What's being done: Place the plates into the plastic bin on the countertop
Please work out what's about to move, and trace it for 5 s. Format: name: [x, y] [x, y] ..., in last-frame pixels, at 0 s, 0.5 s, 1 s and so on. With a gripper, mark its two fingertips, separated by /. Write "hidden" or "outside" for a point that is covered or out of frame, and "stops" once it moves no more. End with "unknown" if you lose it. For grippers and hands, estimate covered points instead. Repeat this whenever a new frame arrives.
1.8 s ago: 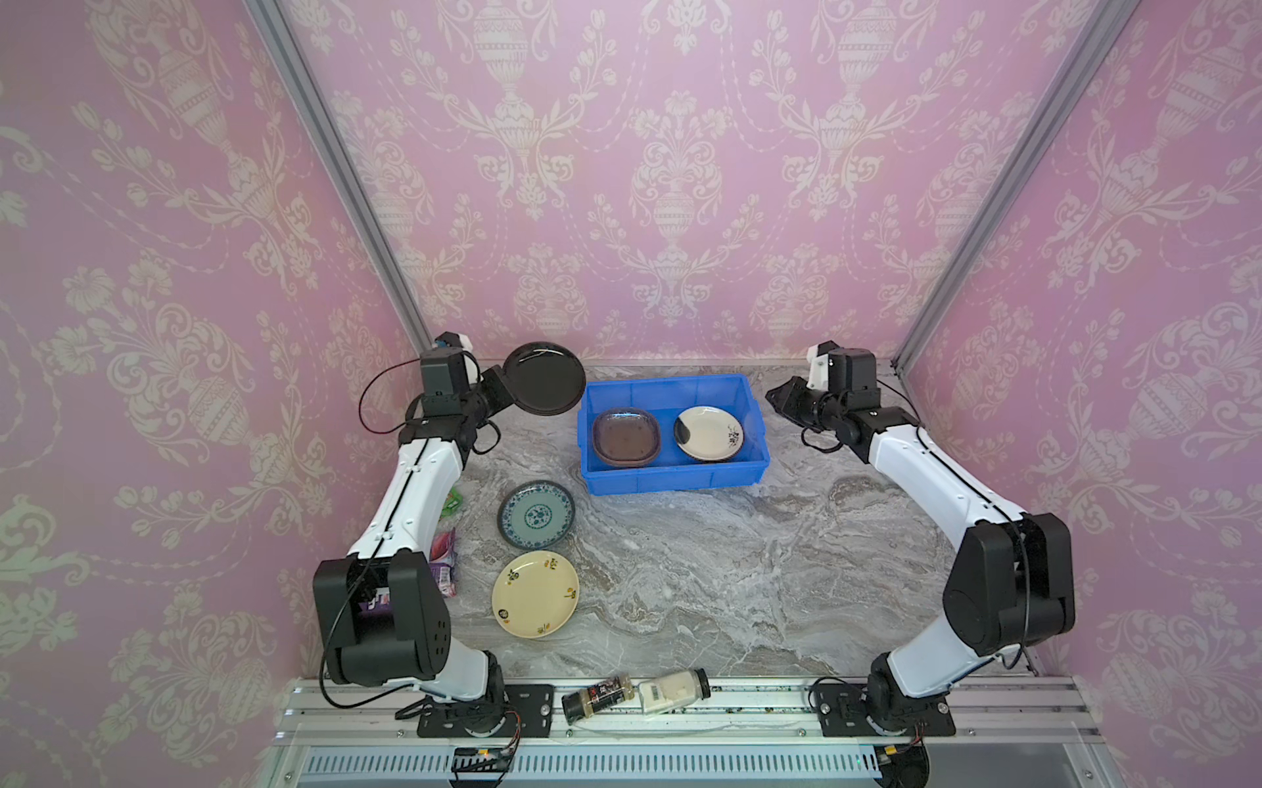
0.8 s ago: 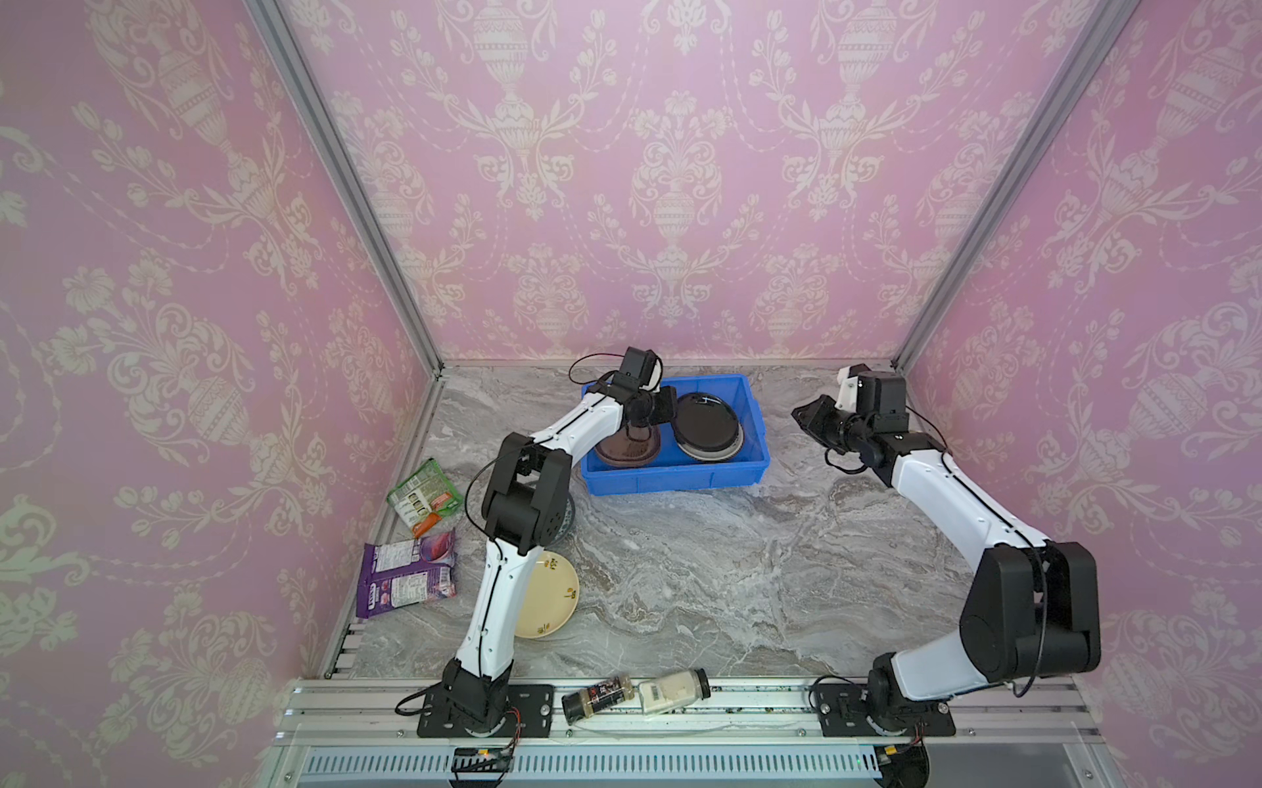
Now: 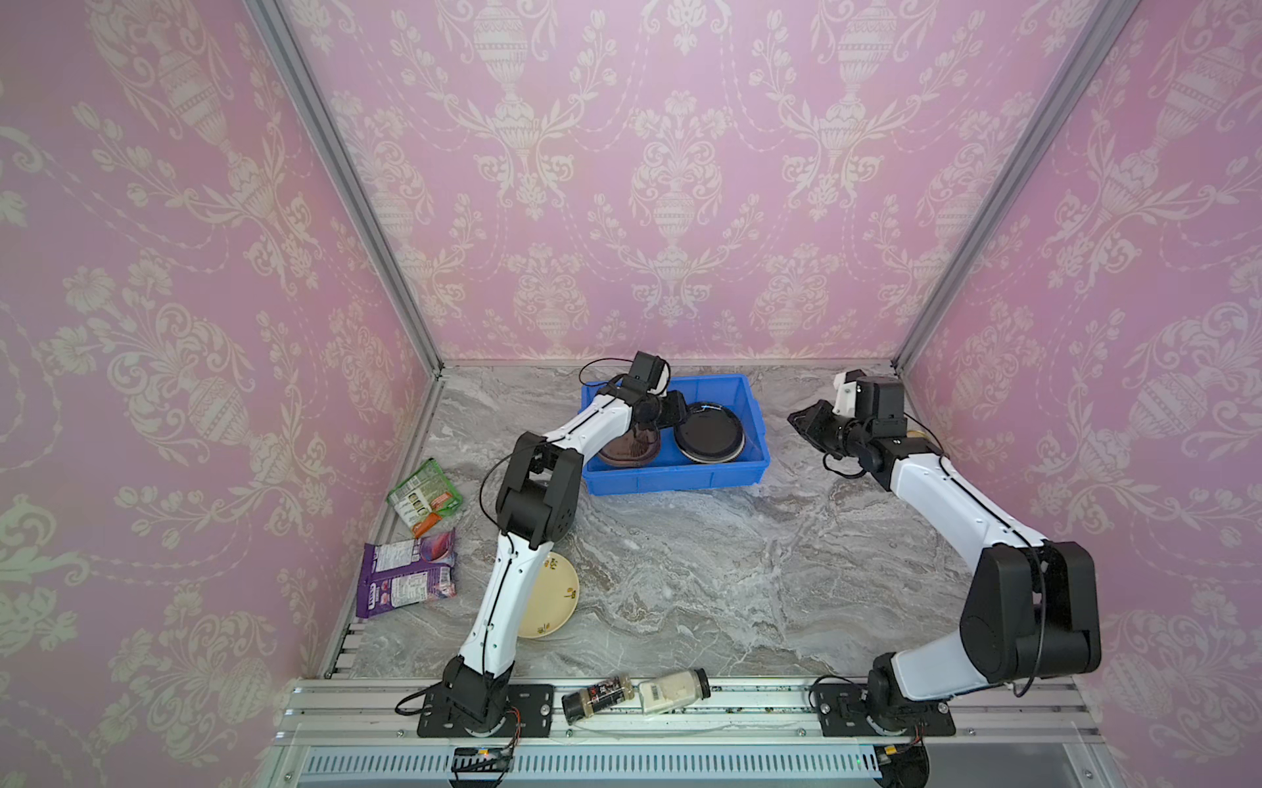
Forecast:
teal patterned plate: [536, 514] [536, 514] [536, 514] [536, 514] [536, 514] [536, 514] [536, 514] [538, 511] [536, 509] [516, 469] [557, 417]
robot's left gripper: [672, 417]/[689, 413] [654, 401]/[683, 398] [556, 405]/[583, 395] [523, 460]/[543, 449] [504, 504]/[523, 489] [492, 532]/[507, 516] [500, 540]/[511, 527] [505, 536]/[510, 530] [508, 528]/[510, 526] [480, 491]/[482, 489] [519, 424]/[520, 423]
robot's right gripper: [791, 416]/[795, 420] [791, 418]/[796, 422] [736, 429]/[741, 432] [717, 438]/[722, 440] [669, 449]/[674, 451] [655, 448]/[659, 449] [652, 450]/[657, 451] [651, 447]/[656, 448] [649, 446]/[653, 447] [659, 433]/[664, 434] [733, 403]/[740, 406]

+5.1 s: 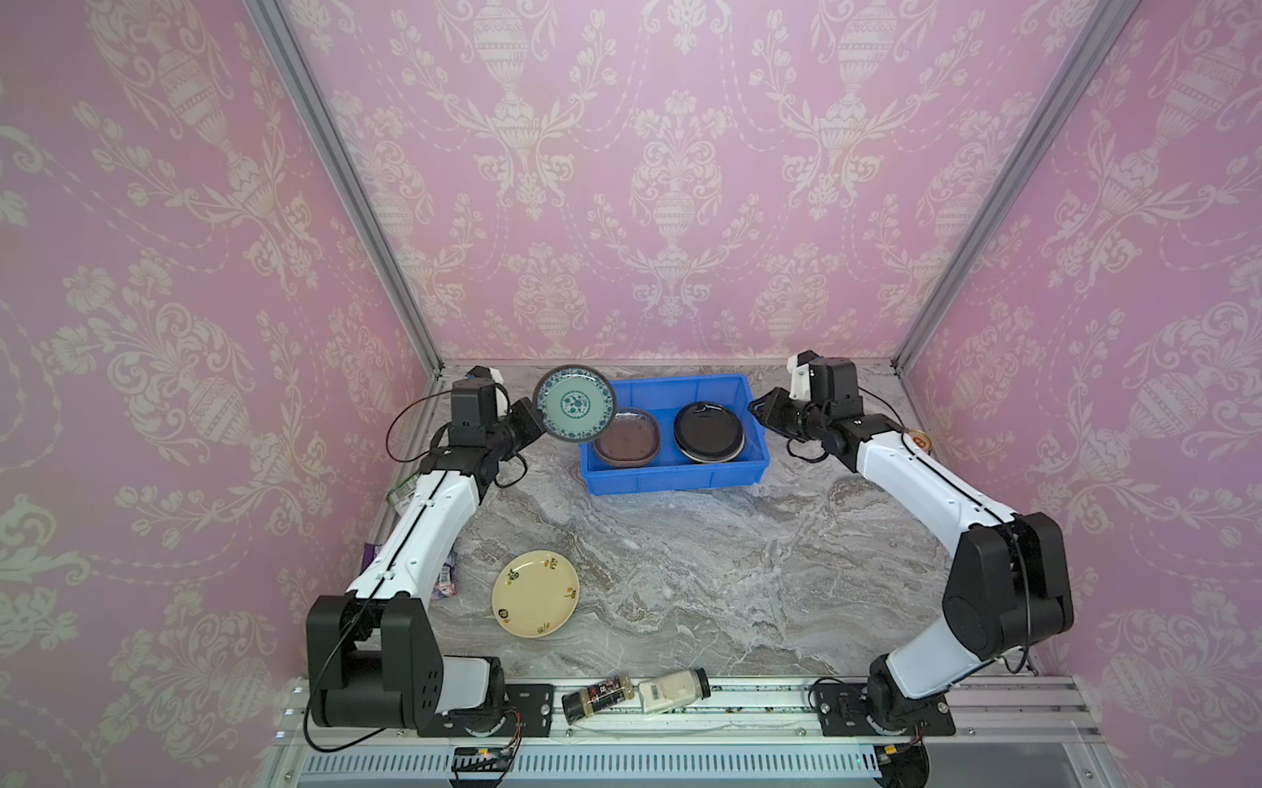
teal patterned plate: [574, 404] [652, 388] [686, 409] [690, 419] [698, 426] [712, 427] stops
robot's left gripper: [540, 416]/[541, 415] [619, 392]/[621, 392] [653, 408]/[655, 407] [659, 416]/[661, 415] [664, 421]/[666, 421] [681, 421]/[682, 421] [678, 418]/[692, 414] [670, 388]/[693, 385] [581, 399]/[603, 391] [525, 444]/[544, 429] [520, 447]/[536, 431]
robot's right gripper: [750, 405]/[757, 409] [767, 415]/[777, 421] [758, 446]/[768, 451] [752, 452]/[758, 454] [752, 455]/[761, 458] [760, 436]/[771, 439] [762, 432]/[774, 436] [764, 427]/[775, 431] [661, 482]/[670, 483] [588, 550]/[596, 552] [580, 582]/[589, 580]

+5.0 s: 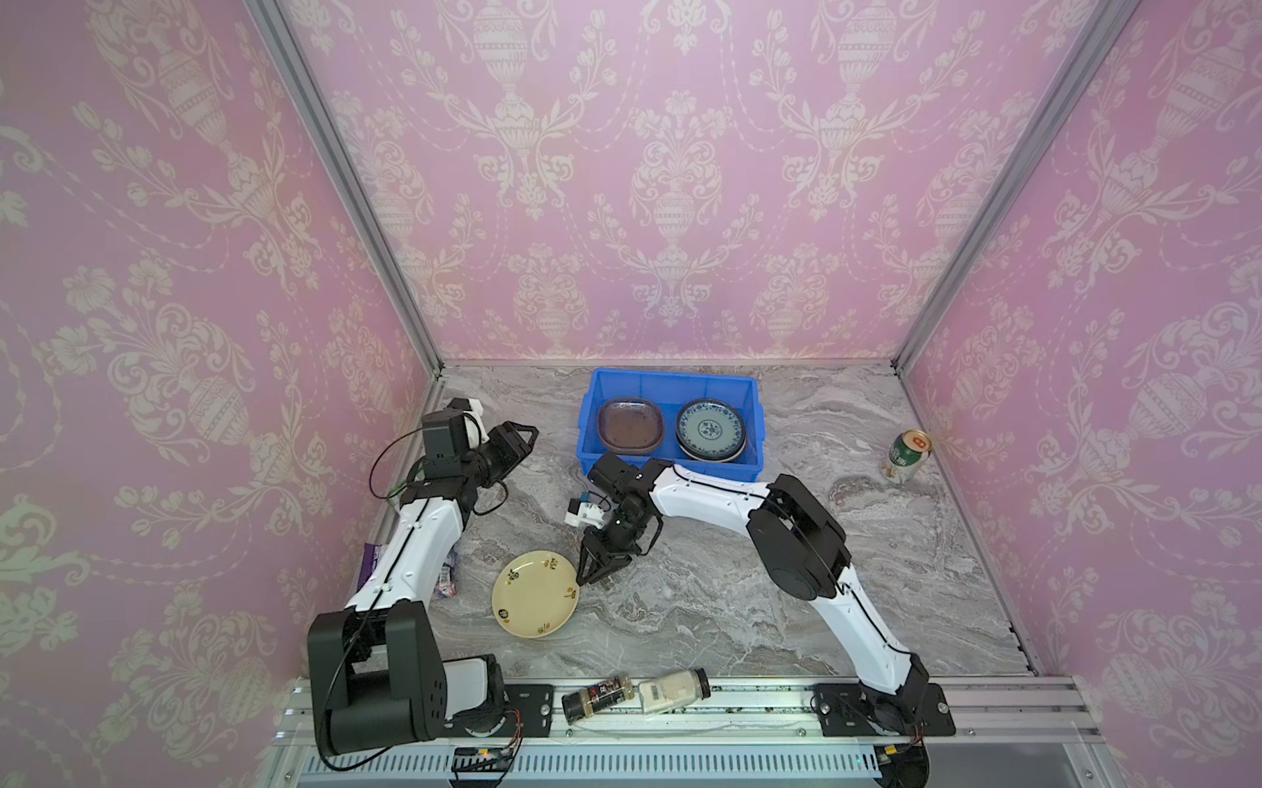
pale yellow plate: [534, 593] [534, 593] [534, 593] [559, 567] [588, 538] [614, 507] [639, 476] [659, 447] [675, 424] [704, 407] [711, 417]
robot's left gripper: [520, 447]/[536, 431] [518, 447]/[535, 431] [517, 449]/[534, 433] [517, 449]/[534, 433] [519, 448]/[538, 433] [583, 444]/[601, 438] [621, 454]/[630, 452] [624, 448]/[626, 448] [642, 412]/[644, 411] [676, 402]/[678, 402] [683, 410]/[685, 410]
robot's right gripper: [580, 582]/[589, 580] [570, 576]/[579, 575] [569, 575]/[574, 574] [571, 575]/[572, 575] [606, 550]/[607, 550] [685, 479]/[686, 479] [687, 460]/[689, 461] [691, 460]/[692, 461] [760, 430]/[772, 440] [796, 426]/[808, 438] [797, 431]/[808, 443]

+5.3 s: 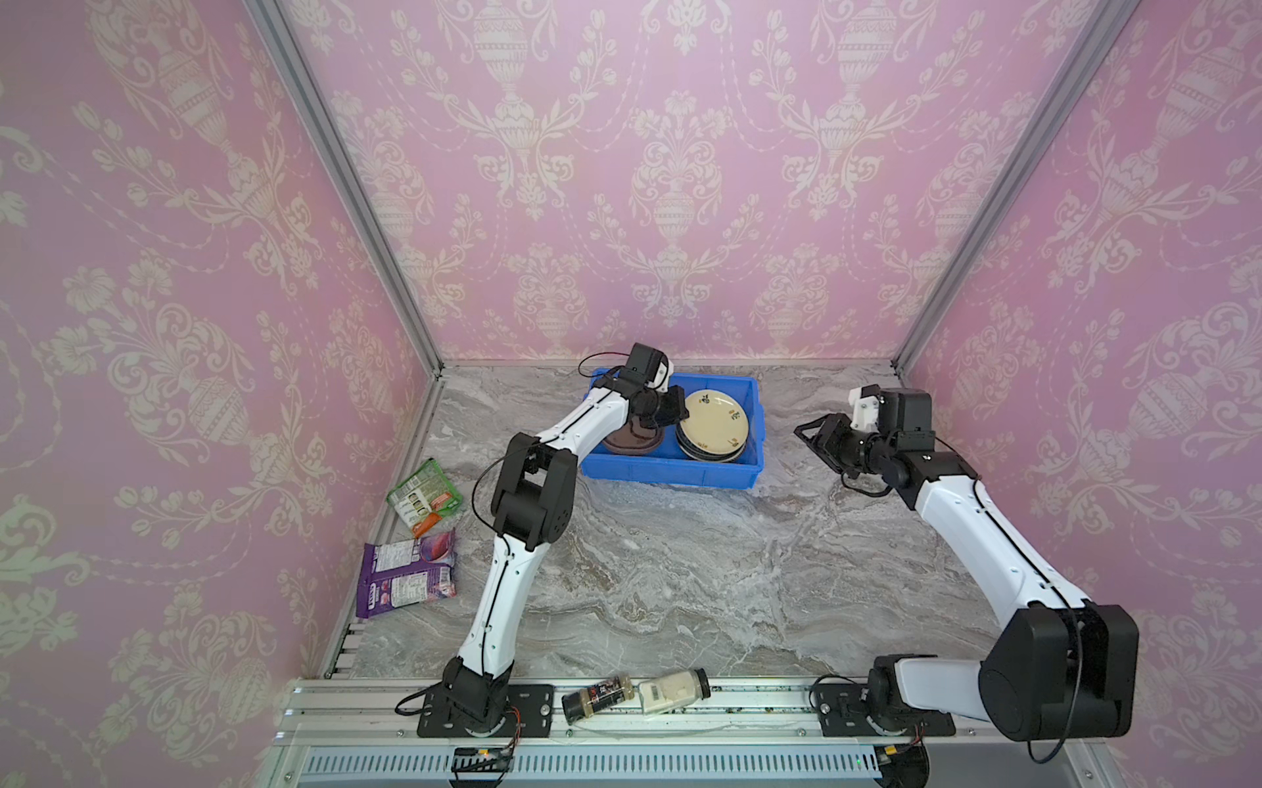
robot's left gripper: [685, 414]/[687, 414] [676, 413]/[690, 411] [673, 414]/[684, 413] [676, 421]/[682, 420] [680, 419]/[685, 418] [648, 401]/[673, 401] [530, 456]/[580, 462] [467, 494]/[516, 486] [471, 482]/[520, 473] [473, 478]/[521, 470] unknown
robot's right gripper: [797, 430]/[808, 441] [795, 430]/[806, 441] [793, 430]/[804, 442] [793, 429]/[803, 441] [792, 428]/[802, 439] [792, 427]/[804, 438] [800, 445]/[844, 458] [814, 462]/[863, 471] [814, 471]/[861, 478] [804, 469]/[851, 471] unknown

